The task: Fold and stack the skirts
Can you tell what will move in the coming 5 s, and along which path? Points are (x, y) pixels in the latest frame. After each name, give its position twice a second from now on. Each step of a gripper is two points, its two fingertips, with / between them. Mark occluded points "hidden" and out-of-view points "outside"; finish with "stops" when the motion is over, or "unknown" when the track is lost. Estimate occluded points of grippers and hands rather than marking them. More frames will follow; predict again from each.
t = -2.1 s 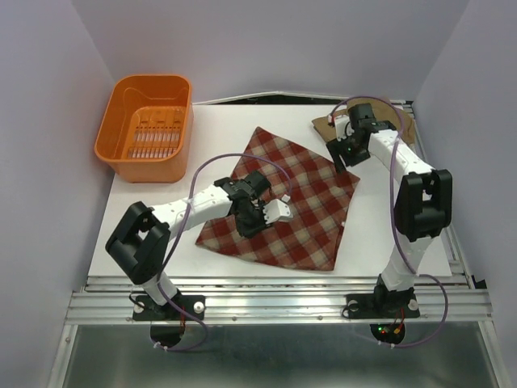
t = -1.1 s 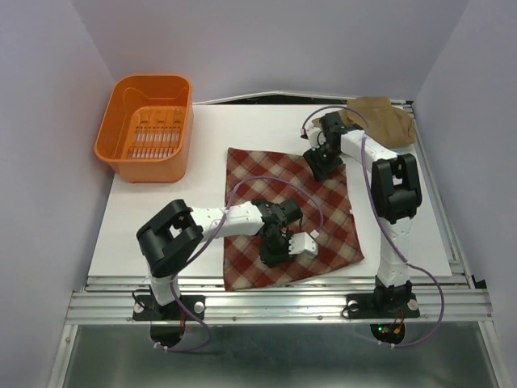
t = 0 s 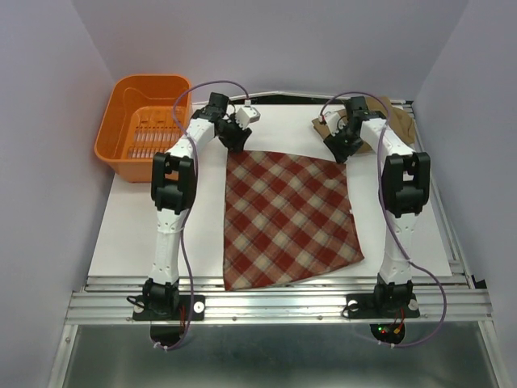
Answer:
red plaid skirt: (288, 217) (288, 217) (288, 212) (287, 194) (284, 190) (285, 207) (285, 208) (285, 212) (284, 213) (286, 212) (298, 206)
robot's left gripper: (237, 142)/(243, 151) (239, 153)/(241, 157) (237, 155)/(237, 155) (231, 127)/(231, 127) (229, 151)/(229, 151) (228, 203)/(228, 203) (228, 195)/(228, 195) (225, 217)/(225, 217) (222, 211)/(229, 227) (229, 227)/(230, 230) (243, 201)/(243, 201)
robot's right gripper: (338, 162)/(346, 154) (336, 168)/(343, 160) (338, 167)/(338, 167) (342, 138)/(342, 138) (347, 154)/(347, 154) (344, 195)/(344, 195) (346, 181)/(346, 181) (345, 216)/(347, 214) (341, 214)/(352, 197) (338, 225)/(344, 220) (329, 245)/(331, 240)

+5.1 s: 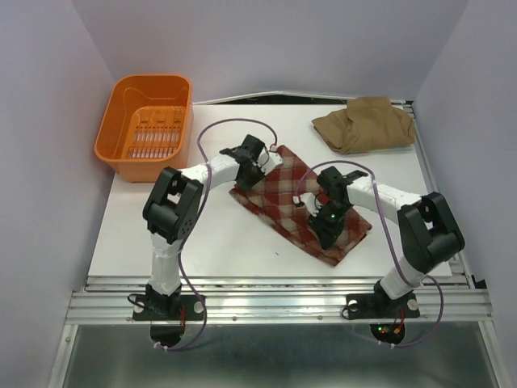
red plaid skirt: (301, 205) (299, 204) (297, 206) (291, 209) (289, 210) (289, 210) (289, 210) (285, 211) (282, 211) stops
robot's left gripper: (246, 187)/(248, 189) (234, 163)/(241, 171) (267, 219)/(270, 227) (250, 220)/(250, 220) (247, 220)/(247, 220) (248, 224)/(248, 224) (253, 225)/(253, 225) (247, 217)/(250, 217) (258, 194)/(270, 208) (295, 260)/(293, 284) (294, 263)/(293, 284)
robot's right gripper: (323, 248)/(326, 243) (322, 196)/(329, 188) (340, 223)/(345, 220) (322, 233)/(326, 231) (296, 214)/(303, 210) (276, 228)/(283, 224) (273, 232)/(280, 228) (263, 231)/(269, 229) (292, 189)/(297, 186) (296, 233)/(298, 233) (296, 236)/(296, 236)

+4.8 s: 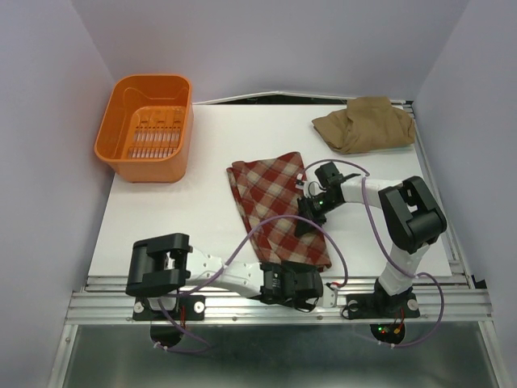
red plaid skirt: (279, 213) (278, 215) (280, 222) (284, 232) (282, 232) (280, 232) (280, 231) (279, 231) (278, 229) (278, 226) (277, 224)
robot's left gripper: (294, 268)/(291, 290) (292, 272)/(292, 275) (293, 280)/(293, 283) (297, 275)/(297, 278) (293, 219)/(293, 221) (279, 204)/(280, 207) (271, 203)/(271, 206) (275, 203)/(276, 206) (275, 196)/(275, 198) (273, 196)/(273, 200) (269, 170)/(275, 189)
robot's right gripper: (295, 235)/(296, 235) (296, 238)/(296, 238) (285, 180)/(289, 178) (275, 188)/(280, 186) (274, 202)/(278, 201) (275, 206)/(278, 205) (276, 206)/(279, 205) (272, 172)/(273, 172) (277, 204)/(277, 204) (277, 204)/(277, 204) (299, 161)/(302, 161)

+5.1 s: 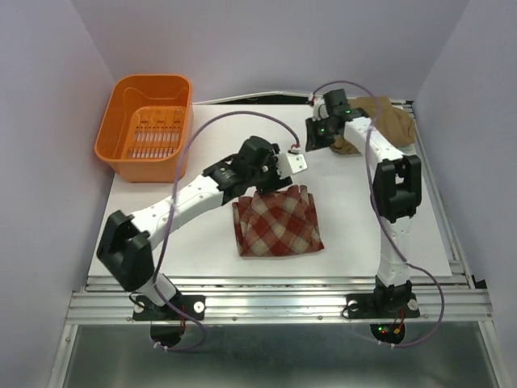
red plaid skirt: (277, 223) (277, 223) (277, 223) (278, 217) (278, 217) (278, 217) (279, 199) (283, 199) (282, 196) (281, 192) (280, 190)
robot's left gripper: (267, 162)/(275, 182) (262, 202)/(275, 212) (249, 205)/(258, 205) (246, 163)/(264, 174) (267, 212)/(271, 237) (281, 240)/(279, 258) (283, 219)/(283, 220) (287, 219)/(287, 219) (287, 216)/(287, 217) (285, 210)/(285, 211) (288, 203)/(288, 204)
robot's right gripper: (307, 150)/(311, 149) (294, 178)/(303, 176) (291, 209)/(297, 210) (293, 170)/(309, 165) (328, 182)/(351, 185) (333, 195)/(352, 206) (323, 201)/(339, 214) (306, 206)/(319, 218) (299, 203)/(312, 216) (323, 170)/(339, 182) (312, 196)/(322, 216)

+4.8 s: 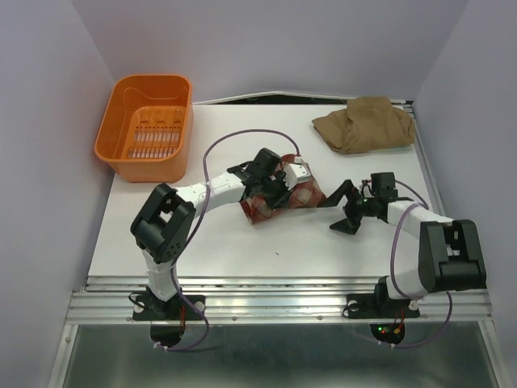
red plaid skirt: (280, 191) (279, 190) (279, 190) (277, 188) (279, 180) (291, 150) (307, 125) (326, 108) (354, 95) (364, 109) (368, 116)
robot's left gripper: (287, 205)/(288, 206) (288, 204)/(288, 204) (288, 204)/(289, 205) (289, 208)/(289, 208) (277, 197)/(282, 208) (250, 171)/(264, 191) (251, 176)/(265, 196) (251, 178)/(265, 197) (253, 178)/(266, 197) (251, 182)/(264, 201) (252, 187)/(265, 206)
robot's right gripper: (317, 204)/(328, 224) (298, 194)/(309, 212) (295, 187)/(308, 203) (298, 189)/(306, 197) (301, 171)/(303, 171) (309, 142)/(311, 141) (332, 113)/(335, 111) (348, 98)/(351, 97) (377, 88)/(380, 88) (388, 127)/(390, 128) (384, 124)/(401, 131)

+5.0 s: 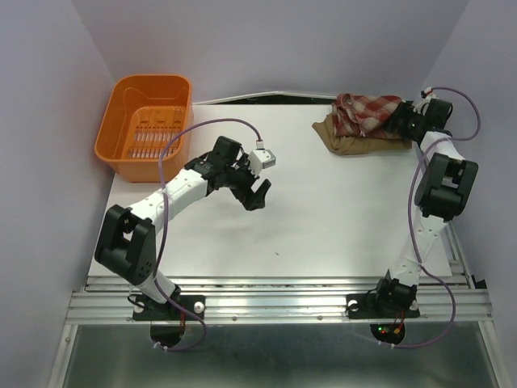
robot's left gripper: (252, 187)/(265, 206) (254, 189)/(266, 207) (256, 192)/(267, 210) (256, 193)/(267, 211) (256, 193)/(267, 211) (256, 195)/(267, 213) stops
robot's right gripper: (384, 124)/(401, 131) (393, 133)/(416, 135) (368, 130)/(388, 112) (366, 145)/(374, 130) (371, 126)/(371, 126) (365, 136)/(375, 117) (360, 139)/(366, 123) (366, 121)/(366, 121) (390, 88)/(390, 88) (402, 98)/(416, 92) (397, 71)/(427, 64)

